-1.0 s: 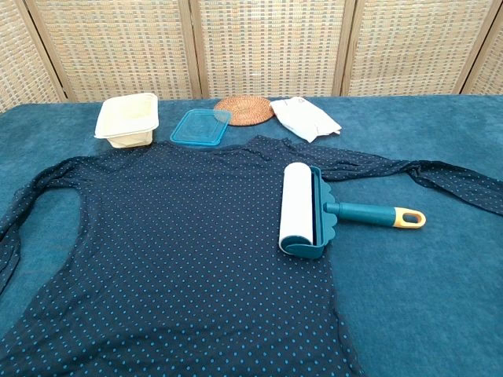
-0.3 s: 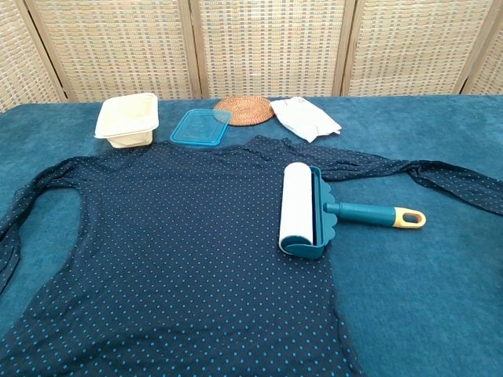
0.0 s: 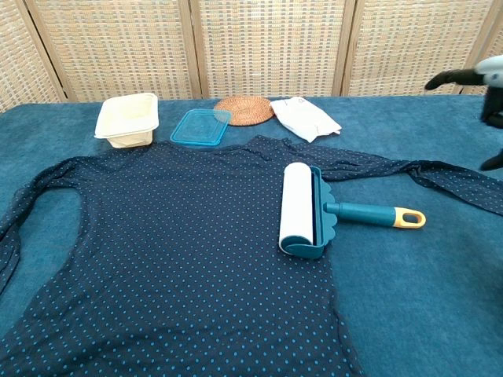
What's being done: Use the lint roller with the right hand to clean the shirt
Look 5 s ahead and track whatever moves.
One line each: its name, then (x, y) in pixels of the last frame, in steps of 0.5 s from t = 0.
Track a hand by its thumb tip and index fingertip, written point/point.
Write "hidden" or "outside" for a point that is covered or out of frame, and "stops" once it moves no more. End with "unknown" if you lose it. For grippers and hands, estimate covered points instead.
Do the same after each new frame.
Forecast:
teal and white lint roller: (324, 211) (324, 211) (324, 211) (324, 211) (323, 207) (304, 179) (315, 183) (313, 194) (283, 223) (254, 251) (288, 231)
right robot hand: (482, 167)/(427, 87) (393, 217)/(369, 185) (375, 226)/(356, 202) (377, 231)/(361, 207) (376, 218)/(363, 197) (362, 170)/(343, 152) (368, 154)/(346, 143) (363, 155)/(338, 148) (327, 183)/(303, 178) (296, 207)/(272, 202) (335, 190)/(310, 184)

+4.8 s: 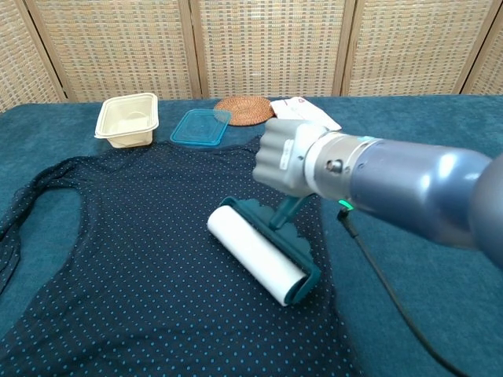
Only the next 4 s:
teal and white lint roller: (272, 240) (312, 217) (273, 241) (231, 272) (220, 283) (260, 254) (317, 215) (338, 209) (339, 210)
right robot hand: (314, 197)/(291, 192) (365, 178)/(339, 171) (318, 200)/(294, 194) (270, 227)/(247, 222) (260, 237)/(237, 232) (303, 212)/(280, 206) (366, 176)/(343, 169) (407, 165)/(339, 125) (457, 156)/(392, 81)

